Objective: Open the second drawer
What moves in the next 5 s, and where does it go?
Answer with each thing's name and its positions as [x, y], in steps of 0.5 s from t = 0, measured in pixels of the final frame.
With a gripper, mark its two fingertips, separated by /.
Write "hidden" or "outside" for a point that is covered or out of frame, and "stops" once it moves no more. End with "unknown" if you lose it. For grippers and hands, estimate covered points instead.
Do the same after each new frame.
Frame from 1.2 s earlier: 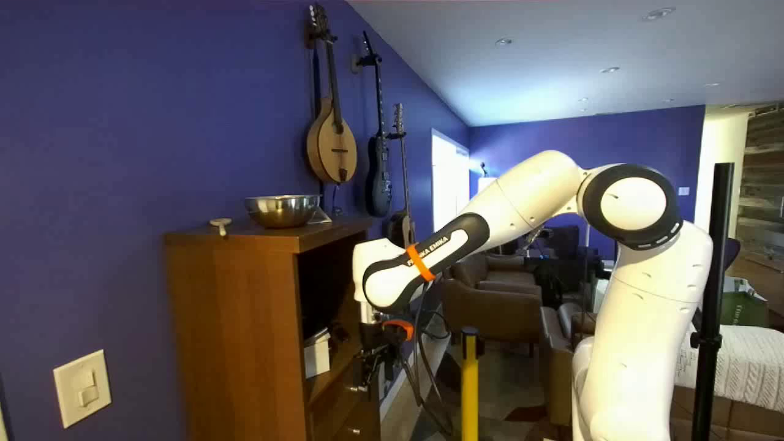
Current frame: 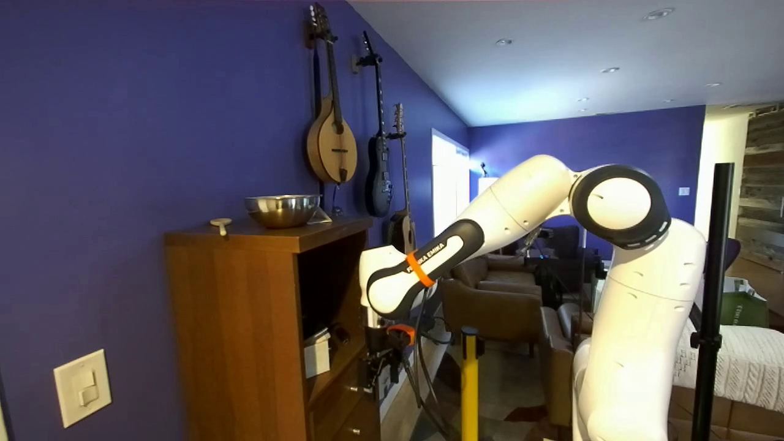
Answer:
gripper: [393, 381]/[372, 398] [428, 395]/[406, 409] [425, 402]/[404, 417] [402, 427]/outside [396, 424]/outside [384, 430]/outside [373, 429]/outside [370, 423]/outside [365, 426]/outside [360, 433]/[358, 437] [374, 434]/[372, 438]

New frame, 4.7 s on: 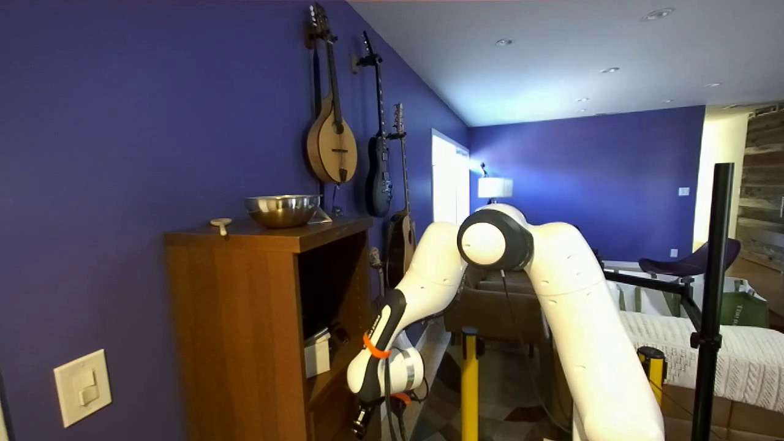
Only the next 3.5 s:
wooden drawer with metal knob: [355, 420] [371, 420] [383, 420] [387, 420] [387, 420] [389, 420] stops
gripper: [361, 433]/[359, 436] [398, 436]/outside [425, 407]/[415, 422] [416, 407]/[406, 418] [394, 415]/[383, 433] [413, 424]/outside [428, 417]/[414, 440] [402, 404]/[385, 420]

